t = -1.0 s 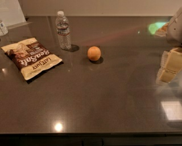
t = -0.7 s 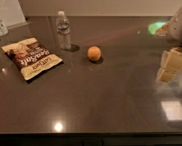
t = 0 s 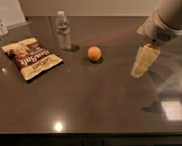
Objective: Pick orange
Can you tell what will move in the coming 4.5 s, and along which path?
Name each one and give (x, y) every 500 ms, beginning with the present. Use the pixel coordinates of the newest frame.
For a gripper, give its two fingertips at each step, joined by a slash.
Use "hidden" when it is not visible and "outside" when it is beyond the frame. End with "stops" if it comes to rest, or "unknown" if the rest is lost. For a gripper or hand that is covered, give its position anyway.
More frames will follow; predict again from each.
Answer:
orange: (94, 54) (94, 54) (94, 54) (94, 54) (94, 54) (94, 54) (95, 53) (97, 49) (99, 36) (100, 25)
robot gripper: (135, 76)/(138, 32) (116, 72)/(123, 34) (102, 68)/(111, 36) (93, 66)/(104, 38) (87, 65)/(98, 40) (89, 62)/(97, 45) (92, 59)/(97, 47) (95, 54)/(98, 44) (98, 42)/(101, 31) (98, 32)/(101, 20)

